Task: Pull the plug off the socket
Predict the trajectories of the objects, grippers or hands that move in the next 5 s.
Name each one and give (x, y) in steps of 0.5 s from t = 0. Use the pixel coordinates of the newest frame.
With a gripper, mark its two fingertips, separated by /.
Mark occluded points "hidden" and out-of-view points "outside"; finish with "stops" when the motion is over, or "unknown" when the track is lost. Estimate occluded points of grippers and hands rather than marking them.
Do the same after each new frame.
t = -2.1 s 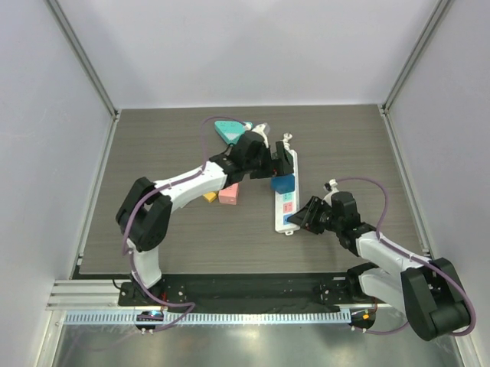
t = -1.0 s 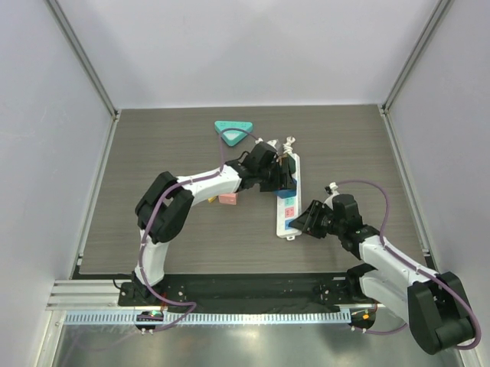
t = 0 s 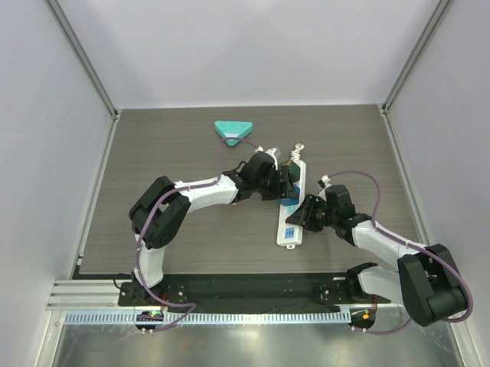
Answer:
blue cube plug: (289, 195) (292, 197) (272, 190) (206, 180) (159, 177) (158, 183) (161, 189) (159, 194) (157, 197) hidden hidden
dark green cube plug: (289, 172) (294, 172) (311, 166) (311, 166) (310, 166) (308, 166) (306, 166) (304, 166) (301, 167) (298, 168) (296, 169)
white power strip: (292, 203) (298, 203) (311, 197) (311, 197) (310, 197) (309, 197) (307, 197) (306, 197) (304, 198) (302, 199) (300, 200)
robot's left gripper: (284, 199)/(298, 197) (283, 202)/(296, 200) (285, 198)/(297, 198) (203, 180)/(213, 173) (149, 184)/(155, 171) (156, 188)/(161, 175) (162, 193)/(165, 180) (158, 202)/(164, 182) (150, 218)/(158, 196) (199, 177)/(217, 162) (278, 150)/(298, 145)
robot's right gripper: (289, 220)/(295, 223) (291, 223)/(297, 226) (304, 211)/(310, 216) (304, 212)/(310, 216) (303, 212)/(309, 216) (302, 212)/(308, 216) (302, 212)/(307, 216) (300, 212)/(306, 216) (299, 213)/(304, 217) stops

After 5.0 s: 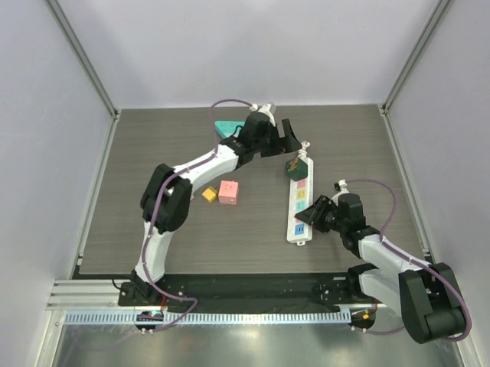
dark green cube plug: (296, 169) (295, 170) (293, 170) (291, 181) (290, 186) (288, 187) (283, 192) (273, 189) (261, 189) stops
white power strip: (300, 200) (299, 201) (298, 201) (295, 214) (295, 218) (299, 216) (309, 212) (314, 209) stops
robot's left gripper: (280, 150)/(300, 146) (289, 167)/(308, 165) (292, 173)/(306, 171) (291, 185)/(305, 183) (289, 190)/(302, 187) (287, 190)/(300, 186) (280, 195)/(291, 191) (265, 195)/(276, 188) (255, 192)/(265, 182) (256, 195)/(266, 184) (254, 197)/(267, 185)
robot's right gripper: (296, 216)/(302, 219) (296, 217)/(301, 220) (295, 217)/(301, 220) (295, 209)/(306, 215) (295, 211)/(301, 214) (297, 210)/(303, 213) (312, 202)/(318, 207) stops

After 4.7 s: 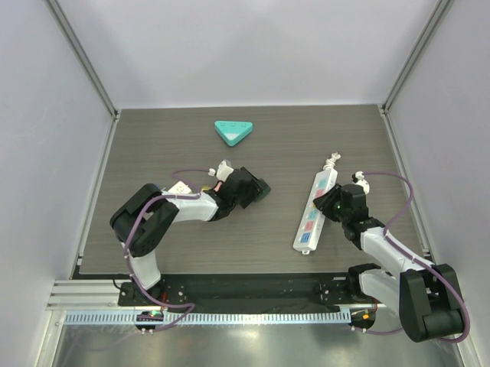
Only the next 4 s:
dark green cube plug: (260, 190) (261, 191) (252, 194) stops
white power strip: (315, 210) (315, 210) (315, 210) (309, 207) (298, 180) (297, 167) stops
robot's left gripper: (255, 195)/(265, 185) (254, 197)/(267, 185) (246, 198)/(259, 186) (241, 193)/(258, 187) (227, 199)/(245, 196) (216, 205)/(235, 204) (208, 213)/(228, 211) (207, 231)/(224, 227) (211, 239)/(222, 237)
robot's right gripper: (315, 201)/(322, 206) (315, 201)/(322, 206) (315, 201)/(321, 206) (310, 200)/(317, 205) (295, 171)/(300, 175) (292, 152)/(298, 156) (299, 151)/(321, 157) (274, 215)/(298, 214) (292, 217)/(304, 224)

